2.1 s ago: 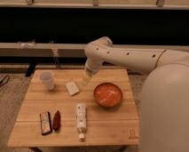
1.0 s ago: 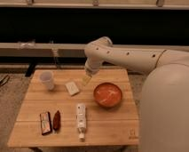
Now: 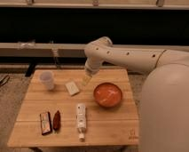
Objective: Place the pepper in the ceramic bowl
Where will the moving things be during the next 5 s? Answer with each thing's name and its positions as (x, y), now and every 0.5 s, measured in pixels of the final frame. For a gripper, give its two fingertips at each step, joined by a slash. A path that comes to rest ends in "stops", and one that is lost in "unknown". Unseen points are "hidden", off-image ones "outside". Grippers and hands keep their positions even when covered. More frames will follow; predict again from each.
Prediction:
robot's right gripper: (84, 85)/(93, 70) (83, 85)/(92, 70) (73, 93)/(81, 75) (56, 110)/(62, 87) (46, 122)/(50, 98) (47, 127)/(52, 105) (46, 127)/(57, 108) (46, 128)/(58, 109) (46, 128)/(58, 109) (45, 129)/(57, 110) (45, 133)/(59, 114)

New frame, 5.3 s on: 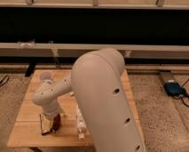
dark red pepper: (57, 121) (57, 122) (56, 123) (58, 117) (66, 110) (76, 103) (85, 99) (93, 96) (97, 96) (99, 97) (100, 98)
black eraser with orange label: (46, 123) (46, 123) (45, 124) (43, 134) stops
robot's right gripper: (48, 131)/(61, 113) (50, 131)/(63, 114) (53, 128)/(60, 119) (58, 120)/(59, 119) (64, 113)/(65, 112) (75, 105)/(75, 104) (86, 101)/(87, 100) (93, 98)/(94, 97) (97, 97)/(98, 97) (96, 100)/(102, 96) (93, 102)/(108, 94)

